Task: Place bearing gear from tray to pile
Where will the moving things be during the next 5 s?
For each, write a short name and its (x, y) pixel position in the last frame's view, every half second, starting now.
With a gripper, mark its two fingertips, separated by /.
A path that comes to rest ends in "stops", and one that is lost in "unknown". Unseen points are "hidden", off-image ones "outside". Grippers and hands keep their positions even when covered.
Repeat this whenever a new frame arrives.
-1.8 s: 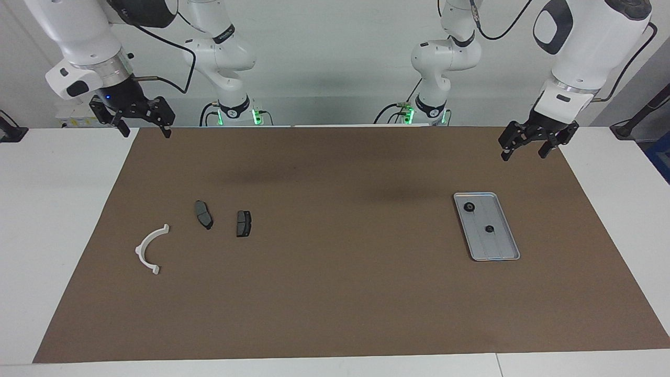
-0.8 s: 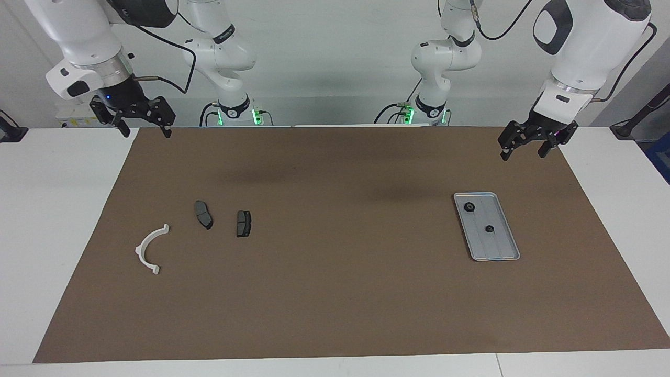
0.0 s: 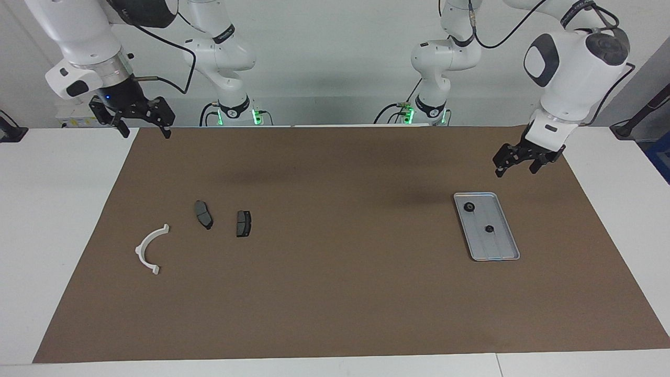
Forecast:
larger black bearing gear: (469, 206) (469, 206) (469, 206) (469, 206) (469, 206) (469, 206) (469, 206) (469, 206) (471, 208) (411, 210) (361, 214)
robot's left gripper: (497, 180)/(528, 176) (482, 200)/(507, 195) (475, 209)/(498, 204) (468, 214)/(487, 209) (464, 212)/(484, 207) (464, 211)/(481, 207) (463, 211)/(480, 206) (466, 210)/(475, 207) (469, 212)/(478, 209) (414, 212)/(424, 209) (350, 218)/(360, 214)

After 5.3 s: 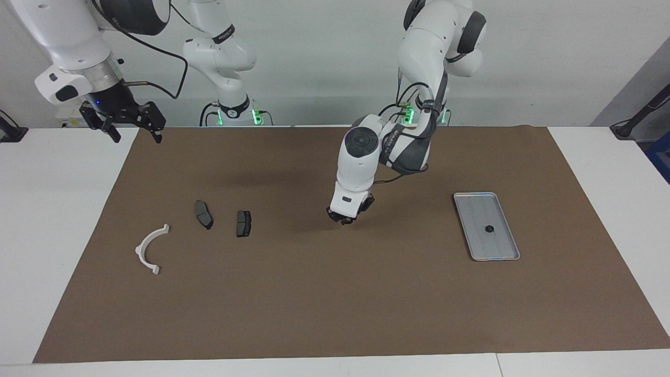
robot's left gripper: (342, 224)/(352, 220) (336, 220)/(345, 216) (329, 222)/(339, 218) (329, 223)/(338, 219) (324, 224)/(343, 215) (332, 231)/(356, 218) (354, 240)/(376, 224) (398, 232)/(422, 220) (452, 224)/(481, 220) (481, 225)/(505, 223) (488, 226)/(503, 225)
robot's right gripper: (119, 140)/(158, 140) (121, 140)/(159, 140) (120, 140)/(158, 141) (120, 141)/(158, 141) (122, 141)/(160, 141) (124, 141)/(162, 141) (130, 152)/(169, 150) (168, 189)/(206, 187) (225, 201)/(261, 200) (298, 190)/(331, 190) (311, 201)/(342, 201)

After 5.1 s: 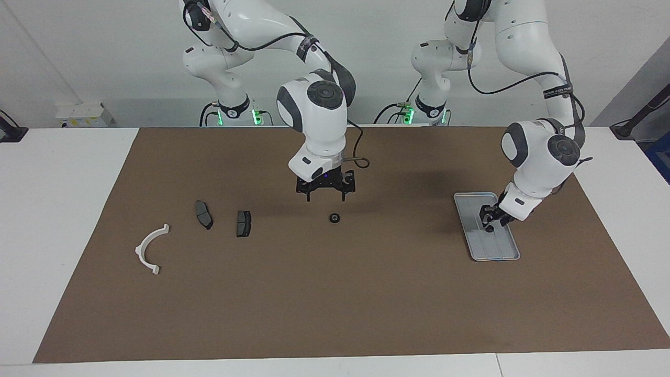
larger black bearing gear: (335, 218) (335, 218) (335, 218) (335, 218) (335, 218) (335, 218) (335, 218) (335, 218) (313, 223) (217, 231) (173, 241)
smaller black bearing gear: (489, 228) (489, 228) (489, 228) (489, 228) (489, 228) (489, 228) (477, 228) (457, 227) (430, 225) (364, 220) (329, 221)
robot's left gripper: (489, 226)/(504, 225) (487, 227)/(498, 226) (487, 228)/(498, 227) (486, 230)/(497, 229) (486, 230)/(493, 230) (488, 231)/(495, 230) (463, 230)/(470, 229) (454, 229)/(461, 227) (422, 225)/(429, 223) (356, 214)/(362, 211) (325, 223)/(331, 221)
robot's right gripper: (312, 201)/(343, 201) (321, 207)/(350, 206) (322, 213)/(351, 212) (319, 215)/(347, 214) (319, 217)/(346, 215) (320, 217)/(347, 215) (321, 218)/(348, 216) (330, 219)/(340, 218) (303, 226)/(314, 225) (191, 231)/(205, 228) (164, 244)/(177, 241)

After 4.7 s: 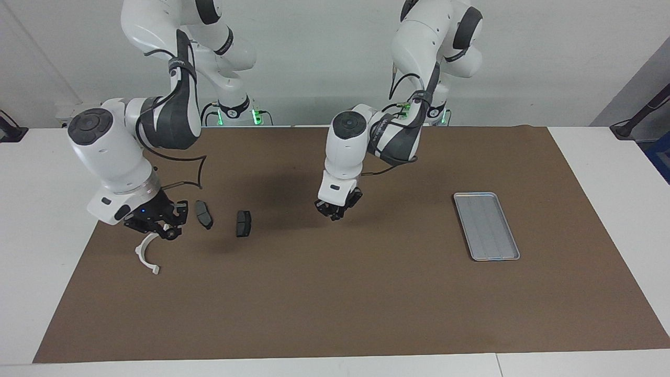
larger black bearing gear: (171, 234) (174, 244) (178, 249) (181, 255) stops
robot's left gripper: (334, 219)/(341, 216) (324, 224)/(330, 222) (324, 226)/(330, 223) (324, 226)/(332, 222) (340, 231)/(364, 216) (451, 197)/(476, 181) (513, 154)/(543, 144) (511, 146)/(541, 139) (512, 149)/(542, 141) stops
robot's right gripper: (167, 234)/(181, 231) (168, 246)/(180, 243) (173, 251)/(185, 248) (176, 257)/(188, 254) (178, 258)/(190, 254) (178, 259)/(193, 254) (181, 255)/(209, 250) (247, 234)/(279, 231) (287, 216)/(318, 214) (316, 206)/(345, 202) (317, 218)/(344, 214)

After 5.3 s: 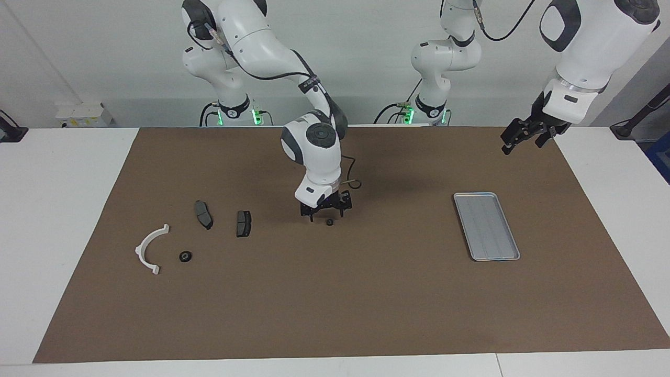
smaller black bearing gear: (330, 222) (330, 222) (330, 222) (331, 221) (289, 233) (229, 251) (212, 258) stops
robot's right gripper: (308, 222)/(336, 218) (309, 222)/(336, 218) (312, 225)/(338, 221) (328, 220)/(335, 219) (293, 229)/(301, 228) (211, 252)/(219, 250) (209, 257)/(217, 255) (206, 256)/(214, 254) (206, 255)/(214, 253) (207, 254)/(215, 252) (194, 258)/(223, 249)

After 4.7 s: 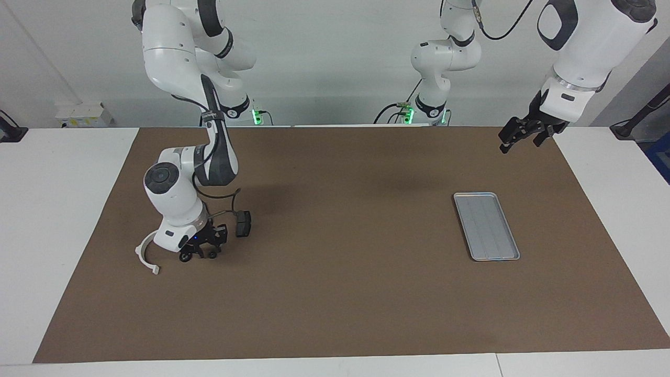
robot's right gripper: (204, 255)/(218, 250) (190, 257)/(223, 249) (172, 217)/(212, 210) (167, 162)/(208, 159) (126, 149)/(167, 149) (126, 136)/(165, 136) stops

